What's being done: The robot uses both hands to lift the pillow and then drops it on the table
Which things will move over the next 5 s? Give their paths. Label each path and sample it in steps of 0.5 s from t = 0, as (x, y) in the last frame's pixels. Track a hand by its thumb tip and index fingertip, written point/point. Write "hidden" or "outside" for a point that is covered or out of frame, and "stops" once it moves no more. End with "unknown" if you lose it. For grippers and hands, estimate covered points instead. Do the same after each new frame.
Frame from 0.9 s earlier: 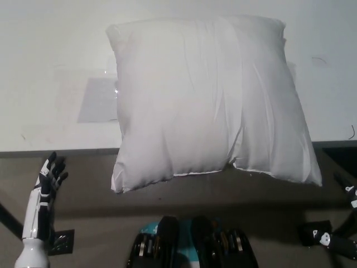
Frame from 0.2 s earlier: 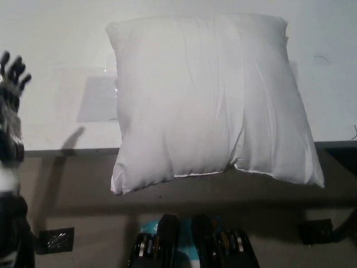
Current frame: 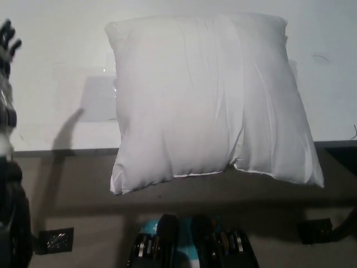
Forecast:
white pillow: (205, 99) (205, 99) (205, 99) (205, 99) (205, 99) (205, 99) (204, 98) (206, 97) (202, 95) (199, 93) (204, 74)
left hand: (0, 47)/(0, 19) (0, 12)/(8, 5) (27, 0)/(36, 0) (65, 24)/(71, 18) (86, 57)/(88, 57) (94, 65)/(94, 70) (112, 62)/(113, 69) (126, 63)/(127, 71) (127, 65)/(129, 73) (126, 65)/(129, 73) (129, 39)/(131, 46)
right hand: outside (311, 10)/(354, 0) (300, 16)/(342, 0) (294, 45)/(332, 12) (286, 66)/(316, 38) (279, 73)/(302, 53) (277, 84)/(288, 60) (279, 87)/(285, 62) (272, 88)/(274, 63) (267, 90)/(266, 65) (274, 73)/(273, 49)

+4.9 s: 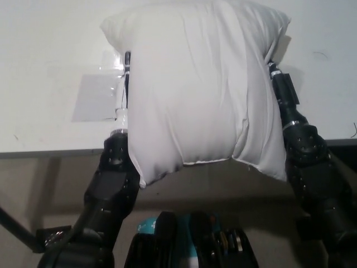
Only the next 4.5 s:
white pillow: (201, 85) (212, 44) (223, 16) (227, 0) (214, 34) (199, 92) (197, 95) (202, 95) stops
left hand: (128, 53)/(130, 61) (131, 0)/(132, 6) (121, 0)/(125, 2) (117, 0)/(122, 0) (126, 24)/(126, 28) (135, 71)/(126, 79) (123, 78)/(110, 85) (80, 84)/(73, 81) (49, 119)/(49, 102) (44, 165)/(53, 133)
right hand: (269, 85)/(268, 61) (285, 40)/(287, 15) (309, 15)/(308, 6) (319, 0)/(315, 0) (296, 35)/(293, 23) (269, 92)/(271, 63) (267, 75)/(276, 58) (290, 98)/(315, 70) (313, 134)/(345, 98) (325, 198)/(356, 151)

